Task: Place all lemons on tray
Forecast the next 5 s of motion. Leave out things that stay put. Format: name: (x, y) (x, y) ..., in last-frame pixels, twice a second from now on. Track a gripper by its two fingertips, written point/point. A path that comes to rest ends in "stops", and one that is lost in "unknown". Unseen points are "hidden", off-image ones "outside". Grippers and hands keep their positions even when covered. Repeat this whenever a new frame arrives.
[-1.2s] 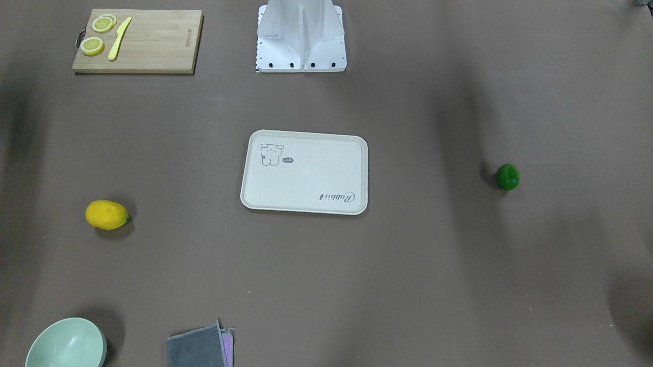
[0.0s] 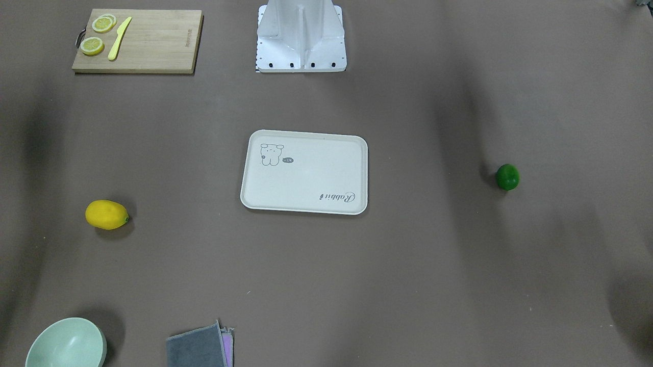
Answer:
yellow lemon: (106, 214) (106, 214) (106, 214) (106, 214) (106, 214) (106, 214) (106, 214) (107, 214) (112, 214) (139, 216) (167, 217)
robot's left gripper: outside outside outside outside (610, 143)/(578, 147) (535, 155)/(502, 153) (519, 161)/(486, 156) (521, 167)/(488, 161) (517, 176)/(485, 171) (518, 178)/(499, 175) (523, 170)/(504, 167)
robot's right gripper: outside (29, 188)/outside (77, 199)/(33, 207) (105, 211)/(64, 224) (122, 209)/(84, 224) (124, 210)/(87, 227) (122, 210)/(86, 229) (128, 206)/(94, 226) (127, 207)/(99, 223) (134, 210)/(107, 228) (184, 207)/(159, 229)

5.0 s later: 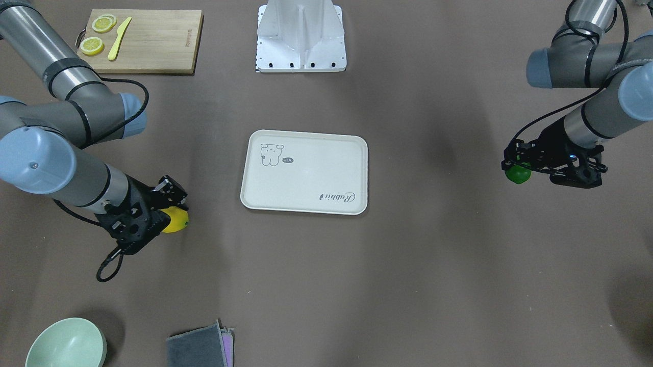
yellow lemon: (168, 217) (205, 198) (241, 178) (267, 165) (266, 168) stops
green lime: (518, 170) (456, 170) (394, 170) (347, 171) (338, 172) stops
robot's left gripper: (521, 170)/(501, 167) (439, 157)/(418, 151) (390, 171)/(372, 165) (351, 166)/(333, 161) (343, 167)/(324, 161) (350, 168)/(318, 158) (399, 179)/(364, 171) (514, 186)/(470, 175) outside/(615, 149) outside outside
robot's right gripper: (187, 206)/(162, 229) (236, 182)/(217, 208) (267, 157)/(254, 182) (274, 149)/(263, 174) (266, 155)/(250, 188) (240, 171)/(220, 206) (171, 191)/(145, 223) (110, 184)/(84, 214) (40, 180)/(5, 206) outside outside

